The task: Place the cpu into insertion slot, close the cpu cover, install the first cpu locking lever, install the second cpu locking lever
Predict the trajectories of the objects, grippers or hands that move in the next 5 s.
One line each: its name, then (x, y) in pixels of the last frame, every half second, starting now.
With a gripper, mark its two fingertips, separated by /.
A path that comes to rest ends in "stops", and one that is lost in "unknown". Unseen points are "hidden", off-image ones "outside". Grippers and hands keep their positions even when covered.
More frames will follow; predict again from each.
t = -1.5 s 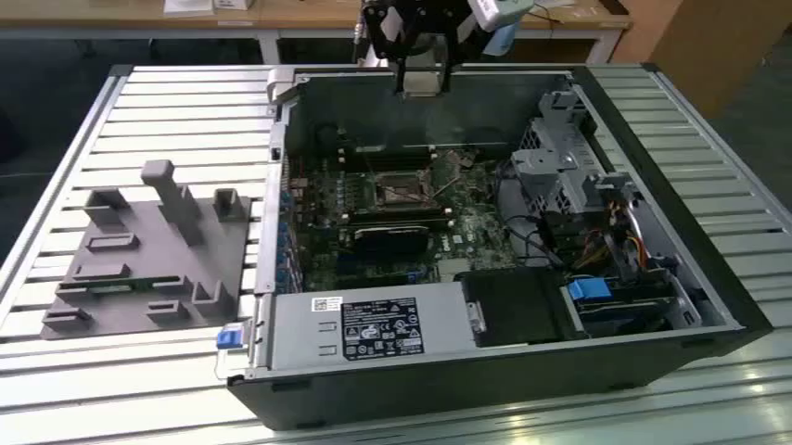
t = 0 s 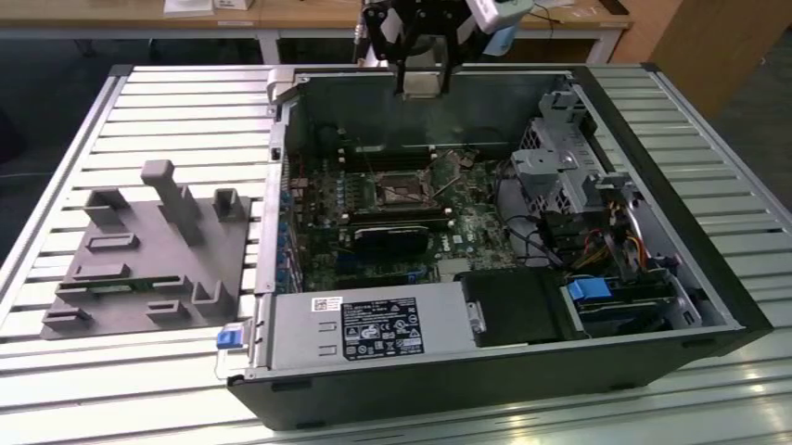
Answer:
silver CPU chip: (422, 84) (421, 91) (420, 97) (419, 103) (418, 110) (418, 115) (417, 121) (417, 125) (417, 128) stops
gripper: (436, 103)/(401, 102) (436, 108)/(401, 108) (435, 114)/(400, 114) (434, 120)/(400, 120) (433, 125)/(399, 126) (432, 131)/(398, 131) (431, 136)/(397, 136) (431, 139)/(398, 138) (432, 142)/(399, 139) (432, 145)/(400, 140) (433, 148)/(401, 141)

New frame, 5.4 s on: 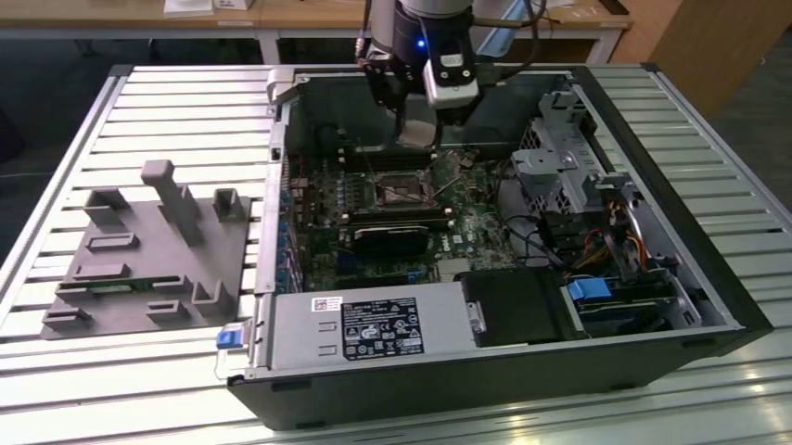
silver CPU chip: (417, 135) (417, 138) (417, 140) (417, 143) (417, 145) (417, 147) (417, 148) (418, 151) stops
gripper: (433, 151)/(402, 142) (433, 154)/(403, 143) (433, 157)/(404, 145) (433, 161)/(406, 147) (433, 164)/(407, 149) (433, 167)/(409, 150) (432, 169)/(411, 151) (432, 171)/(412, 152) (431, 173)/(414, 152) stops

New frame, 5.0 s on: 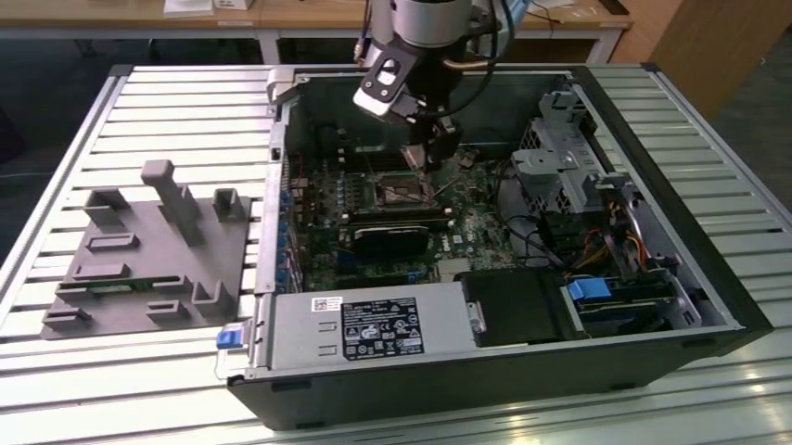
silver CPU chip: (421, 156) (419, 158) (416, 161) (414, 163) (412, 166) (409, 169) (406, 172) (404, 175) (404, 179) (403, 182) (401, 185)
gripper: (429, 178)/(417, 156) (427, 181)/(417, 159) (422, 184)/(413, 162) (418, 187)/(411, 164) (415, 189)/(409, 167) (411, 191)/(405, 169) (409, 194)/(403, 171) (408, 197)/(402, 175) (407, 199)/(402, 177) stops

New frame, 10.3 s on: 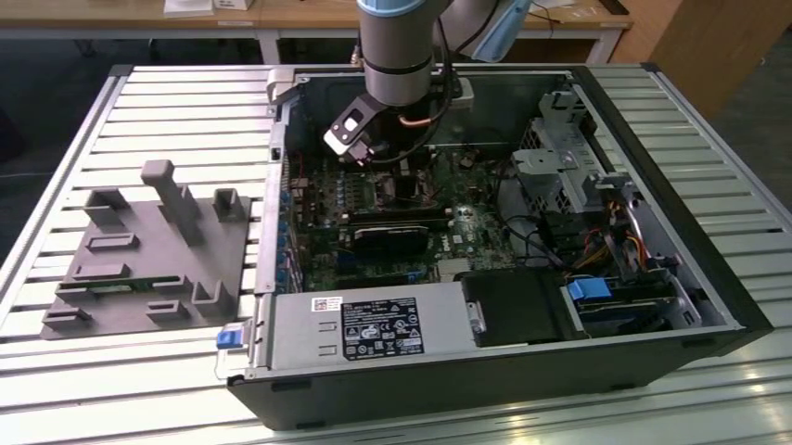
gripper: (402, 207)/(399, 182) (402, 206)/(399, 181) (403, 204)/(399, 178) (403, 204)/(399, 178) (402, 200)/(400, 183) (401, 196)/(400, 188) (401, 192)/(401, 192) (401, 191)/(401, 191) (401, 188)/(401, 188) (402, 183)/(402, 183) (402, 177)/(402, 177)

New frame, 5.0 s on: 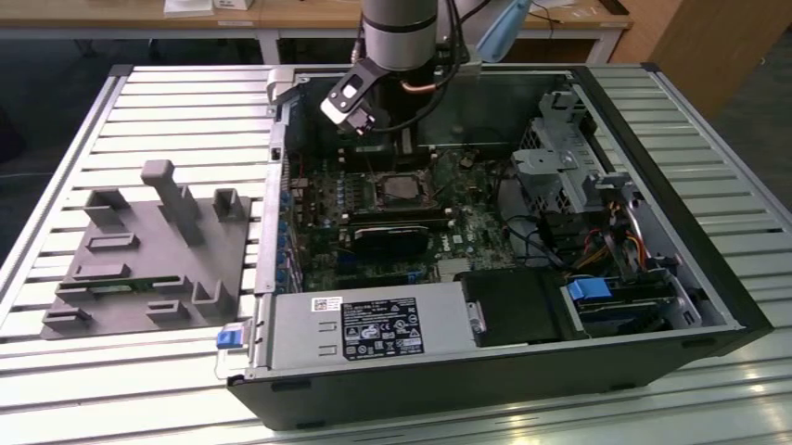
gripper: (402, 177)/(402, 177) (403, 174)/(403, 174) (403, 174)/(403, 174) (403, 174)/(403, 174) (403, 172)/(403, 172) (403, 168)/(403, 168) (406, 168)/(406, 168) (416, 167)/(416, 167) (424, 167)/(424, 167) (430, 167)/(430, 166) (438, 166)/(438, 166)

